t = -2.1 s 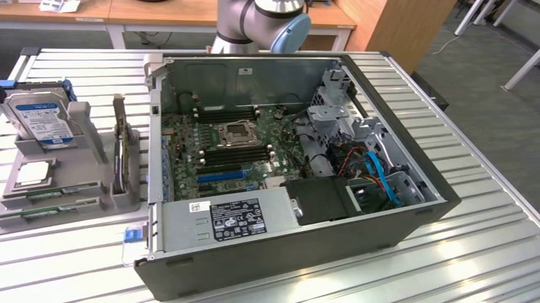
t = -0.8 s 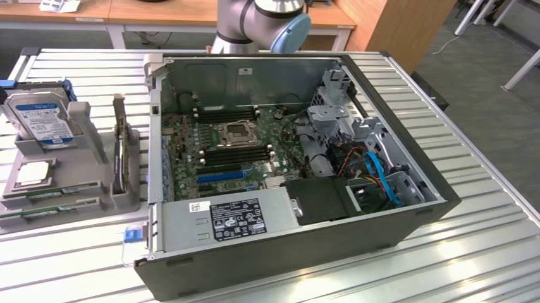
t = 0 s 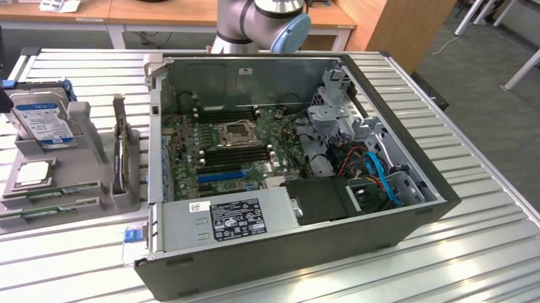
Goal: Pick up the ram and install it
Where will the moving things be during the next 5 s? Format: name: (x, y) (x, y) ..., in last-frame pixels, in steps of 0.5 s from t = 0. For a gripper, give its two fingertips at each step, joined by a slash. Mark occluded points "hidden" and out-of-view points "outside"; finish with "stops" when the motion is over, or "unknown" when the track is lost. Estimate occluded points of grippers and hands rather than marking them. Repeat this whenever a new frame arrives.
gripper: (6, 108)/(6, 108) (10, 113)/(10, 113) (12, 116)/(11, 116) (12, 116)/(12, 116) (12, 117)/(12, 117) (13, 118)/(13, 118) (14, 120)/(14, 120) (15, 121)/(15, 121) stops

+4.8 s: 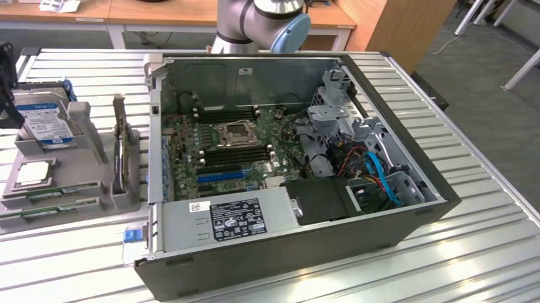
gripper: (17, 124)/(17, 124) (18, 125)/(18, 125) (22, 131)/(22, 132) (24, 134)/(24, 134) (25, 135)/(25, 135) (27, 138)/(27, 138) (27, 138)/(27, 138) (27, 138)/(27, 138) (28, 135)/(25, 141) stops

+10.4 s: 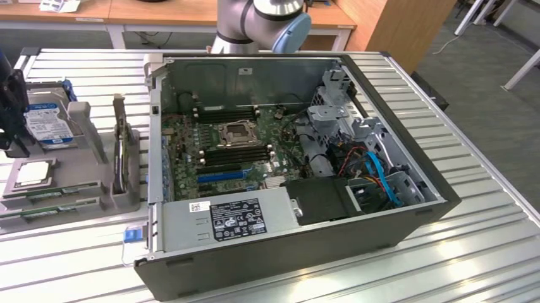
gripper: (28, 144)/(23, 154) (28, 144)/(23, 154) (28, 144)/(23, 154) (28, 144)/(24, 154) (29, 146)/(25, 156) (32, 149)/(27, 159) (34, 153)/(30, 163) (37, 156)/(32, 166) stops

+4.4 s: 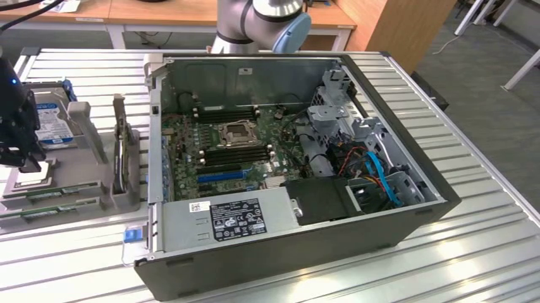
gripper: (39, 159)/(34, 169) (39, 160)/(34, 170) (38, 160)/(34, 170) (39, 161)/(34, 171) (40, 163)/(36, 173) (42, 166)/(38, 176) (42, 166)/(38, 176) (41, 169)/(37, 178) (40, 172)/(36, 182) (39, 177)/(34, 187) (38, 179)/(33, 189)

